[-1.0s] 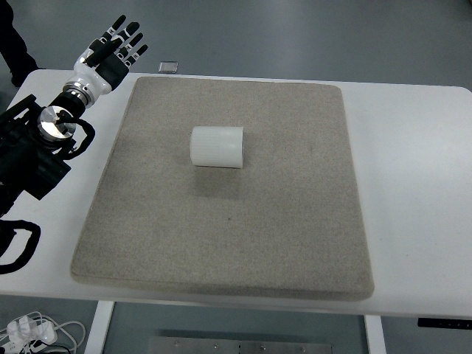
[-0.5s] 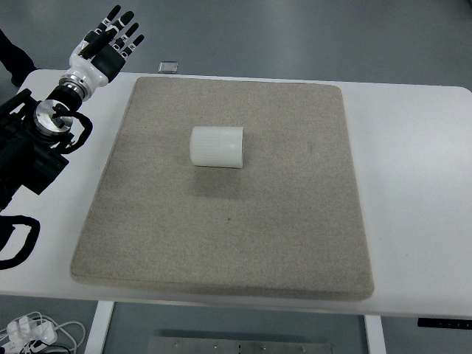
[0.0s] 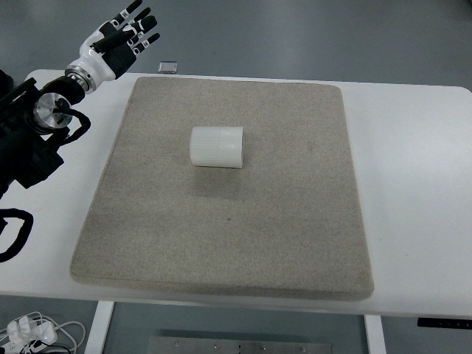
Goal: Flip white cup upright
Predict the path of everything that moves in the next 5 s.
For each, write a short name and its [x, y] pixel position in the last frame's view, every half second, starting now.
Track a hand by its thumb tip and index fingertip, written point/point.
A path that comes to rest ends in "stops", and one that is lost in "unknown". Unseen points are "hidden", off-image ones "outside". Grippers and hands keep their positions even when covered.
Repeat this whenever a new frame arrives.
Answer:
white cup: [217, 147] [217, 147] [217, 147] [217, 147] [217, 147] [217, 147] [216, 148] [219, 138] [234, 116] [234, 97] [229, 95]
black and white robot hand: [154, 19]/[140, 1] [184, 59]/[187, 11] [183, 125]/[214, 70] [197, 158]/[235, 111] [218, 159]/[253, 115] [218, 165]/[252, 124] [216, 169]/[249, 132] [220, 159]/[252, 123] [239, 137]/[264, 94] [236, 113]/[255, 64] [231, 111]/[245, 58]

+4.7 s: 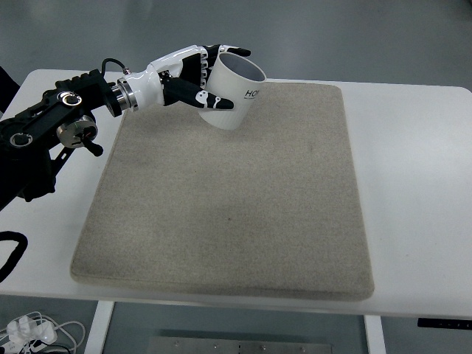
white cup: [232, 91] [228, 98] [224, 105] [221, 115] [221, 132] [222, 139] [224, 150] [227, 160] stops
black and white robot hand: [232, 105]/[249, 53] [230, 113]/[242, 61] [227, 121]/[235, 68] [225, 131]/[229, 78] [225, 147]/[230, 97] [226, 155]/[229, 100] [230, 142]/[233, 81] [230, 120]/[230, 53] [201, 55]/[186, 4] [159, 8]/[131, 0] [144, 8]/[118, 5]

